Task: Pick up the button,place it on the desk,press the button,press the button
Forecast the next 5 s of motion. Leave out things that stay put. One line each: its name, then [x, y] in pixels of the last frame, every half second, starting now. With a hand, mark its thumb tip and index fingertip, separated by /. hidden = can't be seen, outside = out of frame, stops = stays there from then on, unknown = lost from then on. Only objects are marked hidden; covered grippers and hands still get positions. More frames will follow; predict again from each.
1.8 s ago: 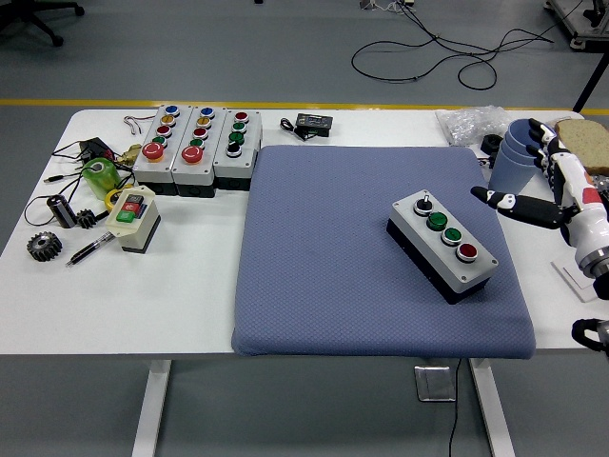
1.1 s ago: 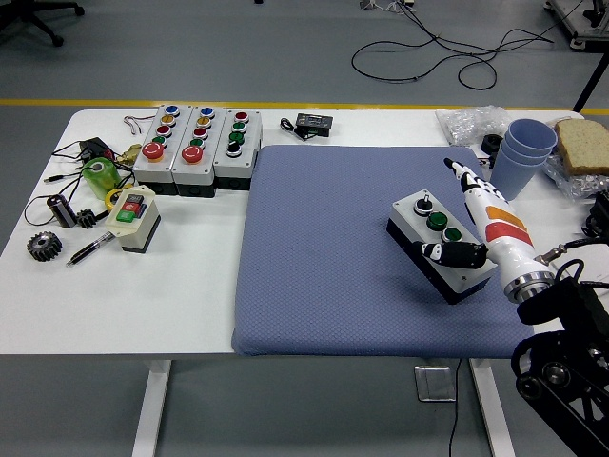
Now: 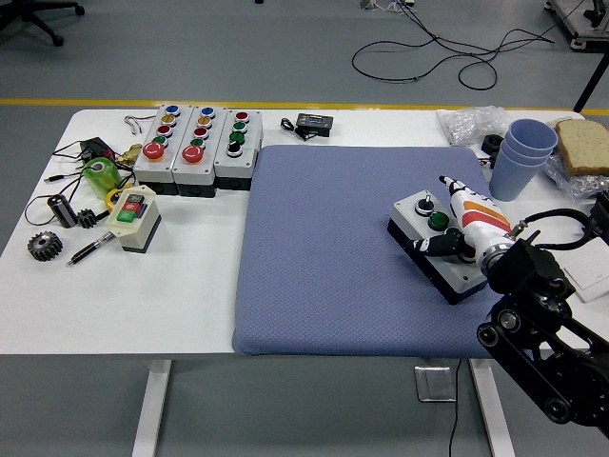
grey four-button control box: [443, 247] [448, 244] [454, 248] [465, 239] [417, 238] [376, 245] [375, 256] [383, 266] stops
white and black robot hand: [407, 245]/[441, 178] [414, 253]/[441, 192] [421, 259]/[446, 202] [432, 252]/[456, 195] [391, 262]/[393, 196] [356, 278]/[340, 205] [356, 287]/[337, 219] [365, 296]/[346, 231] [361, 296]/[338, 221] [383, 252]/[371, 165] [403, 263]/[399, 211]

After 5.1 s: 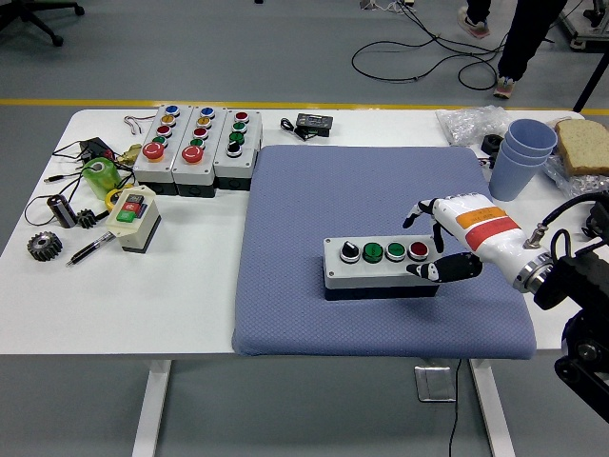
white and black robot hand: [407, 268]/[404, 226] [409, 272]/[407, 232] [413, 284]/[412, 246] [415, 288]/[416, 250] [416, 285]/[417, 248] [401, 280]/[402, 244] [395, 284]/[395, 248] [402, 277]/[402, 243] [431, 220]/[444, 188] [469, 191]/[483, 165] [526, 204]/[512, 166]

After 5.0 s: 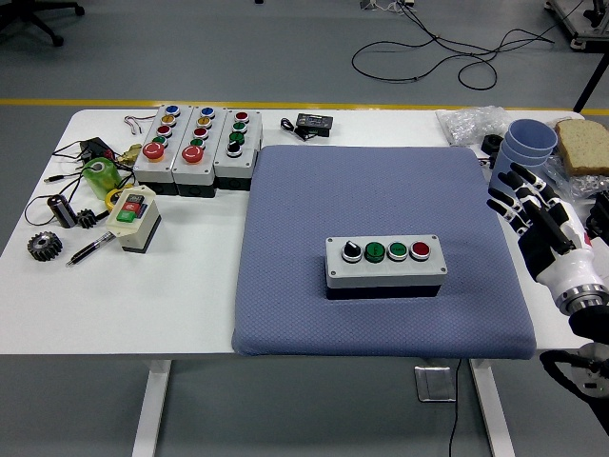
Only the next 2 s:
white and black robot hand: [526, 204]/[512, 166] [526, 204]/[508, 170] [524, 205]/[506, 174] [521, 207]/[501, 178] [522, 205]/[501, 177]

